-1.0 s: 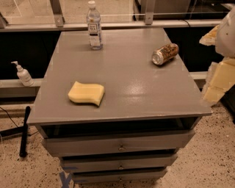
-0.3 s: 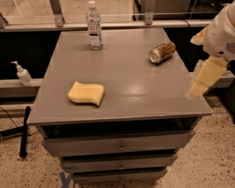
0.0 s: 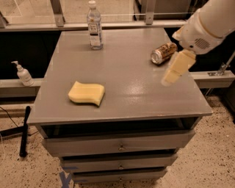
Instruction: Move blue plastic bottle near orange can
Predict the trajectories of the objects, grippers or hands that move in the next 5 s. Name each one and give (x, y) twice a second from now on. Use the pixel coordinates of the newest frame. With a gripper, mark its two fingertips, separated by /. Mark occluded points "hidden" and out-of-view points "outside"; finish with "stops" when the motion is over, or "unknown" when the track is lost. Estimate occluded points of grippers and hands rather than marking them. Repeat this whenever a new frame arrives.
clear plastic bottle: (95, 28) (95, 28) (95, 28) (95, 28) (95, 28) (95, 28) (95, 28) (95, 28) (95, 28) (97, 26) (101, 24)
robot gripper with yellow fingers: (165, 83)/(166, 74) (138, 66)/(140, 59) (116, 51)/(119, 44) (115, 49)/(118, 43) (112, 46)/(116, 39) (104, 39)/(107, 33) (95, 33)/(99, 26) (88, 28)/(92, 22) (85, 26)/(89, 20) (90, 22)/(91, 19) (94, 21)/(95, 17)

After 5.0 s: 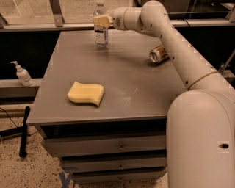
clear plastic bottle: (101, 24) (116, 24) (132, 26) (146, 25) (156, 25) (161, 26) (158, 29) stops
robot gripper with yellow fingers: (94, 21)/(95, 17) (109, 20)/(110, 17) (124, 22)/(126, 19) (139, 22)/(140, 18) (149, 21)/(150, 18) (153, 22)/(154, 19) (151, 26)/(152, 22) (151, 27)/(152, 23) (152, 30)/(154, 25) (148, 34)/(152, 26) (151, 41)/(154, 33)

